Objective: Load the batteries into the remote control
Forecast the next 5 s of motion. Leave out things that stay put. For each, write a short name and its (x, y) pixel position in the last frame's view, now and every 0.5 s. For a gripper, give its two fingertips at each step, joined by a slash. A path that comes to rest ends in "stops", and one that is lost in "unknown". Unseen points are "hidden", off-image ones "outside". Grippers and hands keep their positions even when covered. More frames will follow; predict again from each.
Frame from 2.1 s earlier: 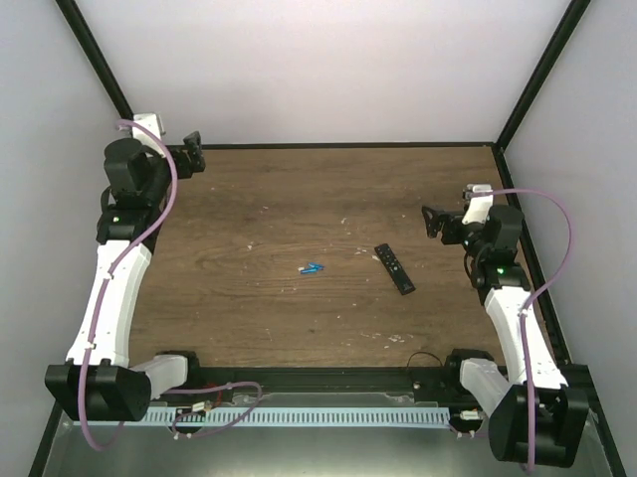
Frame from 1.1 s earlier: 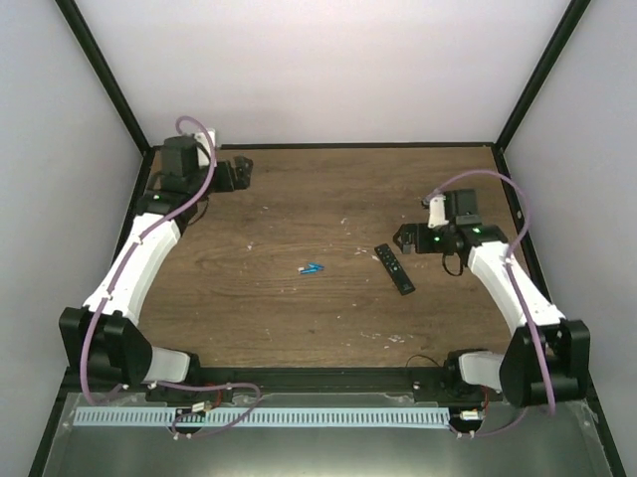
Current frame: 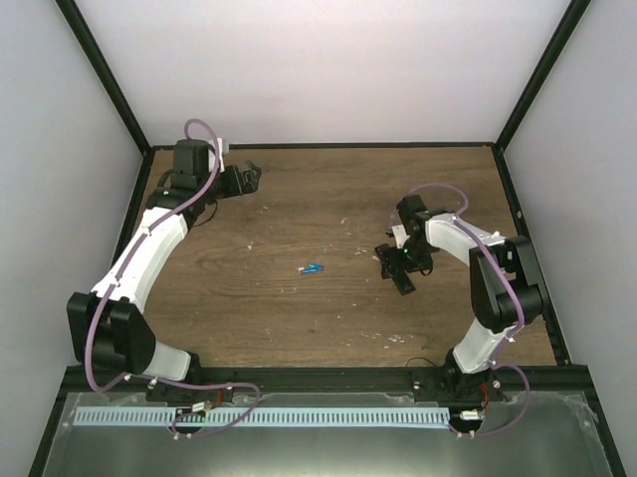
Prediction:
black remote control: (394, 269) (395, 269) (385, 254) (331, 201) (299, 196) (295, 193) (290, 191) (290, 192) (292, 195) (298, 204) (299, 203)
robot's left gripper: (228, 177)/(260, 171) (229, 173)/(261, 167) (240, 172)/(269, 166) (263, 178)/(285, 170) (273, 179)/(292, 173) (278, 180)/(290, 177) (283, 174)/(286, 174) (283, 176)/(286, 175) (289, 178)/(290, 179) (297, 186)/(297, 188) (298, 186)/(297, 188)
robot's right gripper: (385, 275)/(410, 269) (393, 276)/(409, 271) (391, 267)/(402, 263) (321, 208)/(332, 202) (295, 205)/(305, 199) (292, 204)/(302, 198) (288, 200)/(298, 194) (286, 208)/(310, 192) (296, 225)/(311, 204) (295, 224)/(300, 213) (296, 223)/(297, 221)

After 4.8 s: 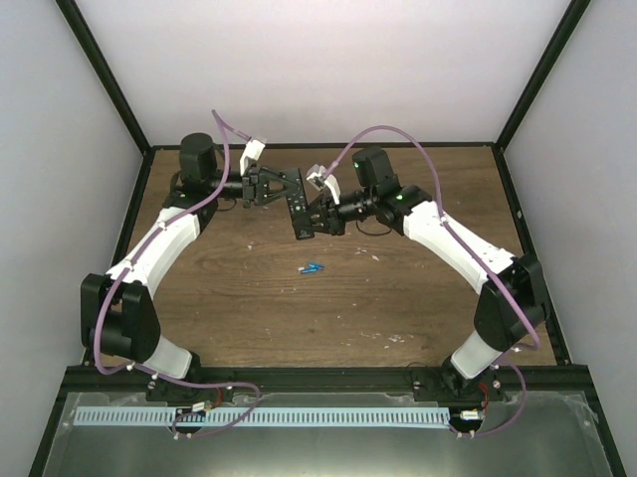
black remote control: (299, 204) (301, 202) (318, 195) (303, 191) (303, 189) (302, 189) (299, 187) (299, 186) (298, 185) (279, 195) (288, 220)
black battery cover: hidden hidden hidden hidden hidden hidden hidden hidden (320, 190) (298, 203) (305, 232)
robot's left gripper: (297, 186)/(297, 188) (296, 182)/(297, 187) (257, 162)/(264, 157) (260, 171)/(266, 161) (265, 173)/(270, 162) (272, 176)/(277, 165) (277, 178)/(281, 170) (278, 175)/(280, 172) (279, 171)/(282, 168) (270, 178)/(272, 178) (284, 202)/(285, 202)
robot's right gripper: (296, 223)/(297, 219) (298, 220)/(299, 217) (318, 204)/(321, 201) (311, 195)/(313, 192) (310, 190)/(313, 187) (307, 187)/(310, 184) (303, 187)/(305, 184) (304, 186)/(306, 182) (299, 210)/(320, 180) (312, 222)/(339, 188) (308, 259)/(325, 221)

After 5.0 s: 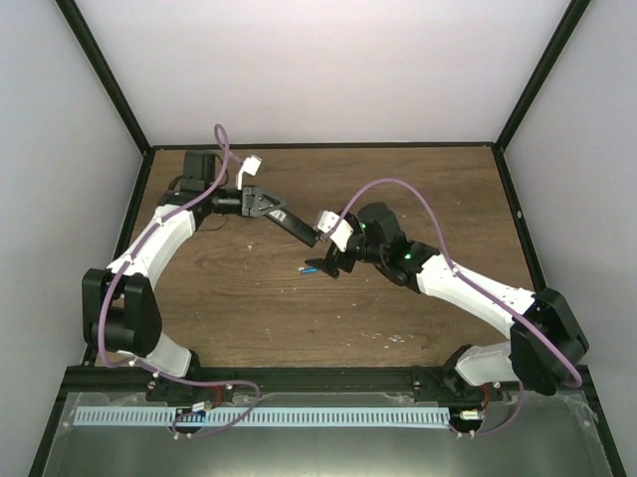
black remote control: (289, 222) (296, 230) (296, 225) (294, 223) (277, 214) (263, 205) (258, 204) (258, 207) (259, 217) (250, 230) (241, 232)
black battery cover: (306, 235) (313, 242) (315, 240) (318, 241) (325, 243) (335, 247) (351, 253) (352, 267) stops
robot's left gripper: (285, 203)/(286, 203) (294, 211)/(295, 211) (295, 206)/(296, 207) (294, 207)/(295, 207) (285, 204)/(287, 204) (256, 188)/(259, 188) (253, 188)/(255, 188) (253, 187)/(255, 187) (253, 199)/(255, 198) (245, 215)/(247, 214) (232, 219)/(234, 217)
robot's right gripper: (308, 259)/(325, 222) (310, 253)/(322, 225) (316, 251)/(322, 236) (319, 249)/(324, 236) (320, 249)/(326, 236) (335, 258)/(341, 245) (354, 266)/(363, 257) (358, 274)/(369, 263) (340, 261)/(353, 246) (311, 262)/(317, 249) (303, 267)/(306, 256)

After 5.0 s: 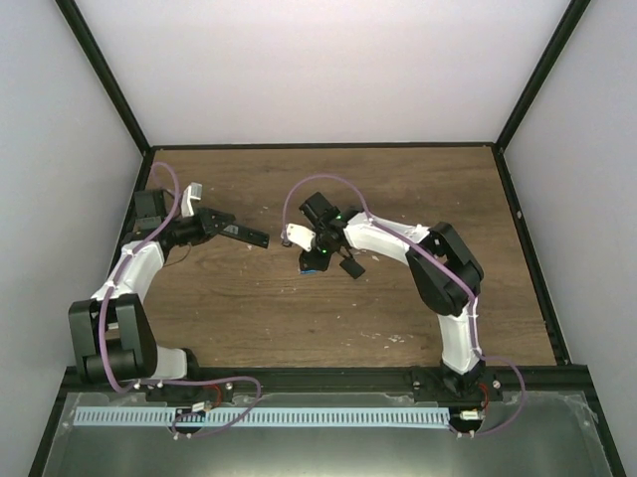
black remote control: (241, 233) (241, 233) (241, 233) (241, 232) (241, 232) (249, 235) (274, 232) stops
blue battery: (309, 271) hidden hidden hidden hidden (301, 233) (288, 228) (291, 231) (292, 232) (295, 239) (297, 240)
robot's left gripper: (232, 219)/(234, 217) (233, 219)/(234, 218) (232, 218)/(234, 217) (232, 218)/(234, 216) (232, 217)/(234, 216) (239, 221)/(240, 220) (264, 216)/(265, 215) (268, 215)/(268, 214) stops
robot's right gripper: (302, 267)/(306, 256) (300, 273)/(302, 264) (301, 276)/(303, 268) (301, 275)/(302, 271) (302, 271)/(303, 269) (292, 227)/(293, 226) (280, 217)/(280, 215) (283, 222)/(283, 220) (284, 223)/(284, 221) (286, 231)/(286, 229) (288, 233)/(289, 232)

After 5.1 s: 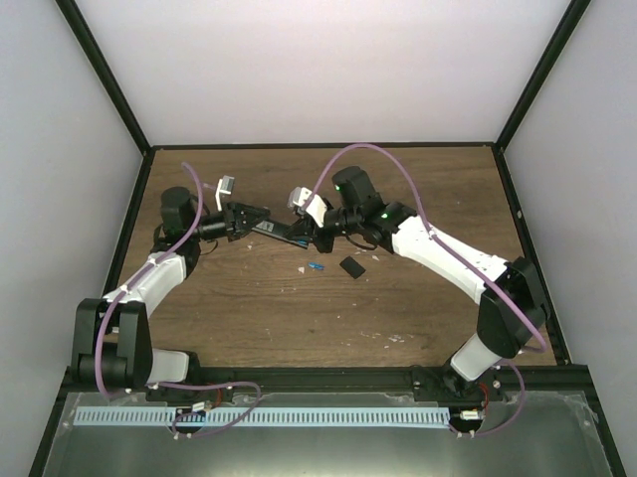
robot's right gripper: (289, 234)/(289, 232) (290, 235)/(291, 229) (289, 232)/(293, 219) (289, 214)/(302, 198) (295, 216)/(311, 216) (291, 221)/(306, 224) (289, 222)/(304, 226) (289, 224)/(303, 228) (287, 227)/(302, 230) (288, 226)/(301, 229) (287, 222)/(299, 225)

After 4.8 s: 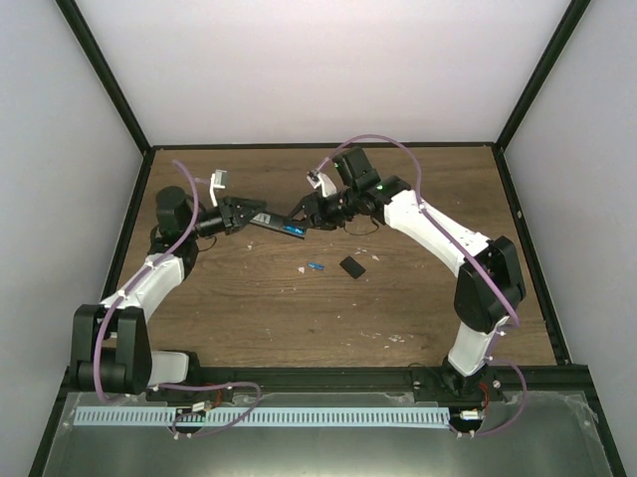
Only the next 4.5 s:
blue battery: (294, 230) (294, 227) (294, 223) (294, 223) (295, 223) (295, 222) (295, 221) (295, 221) hidden (296, 215)

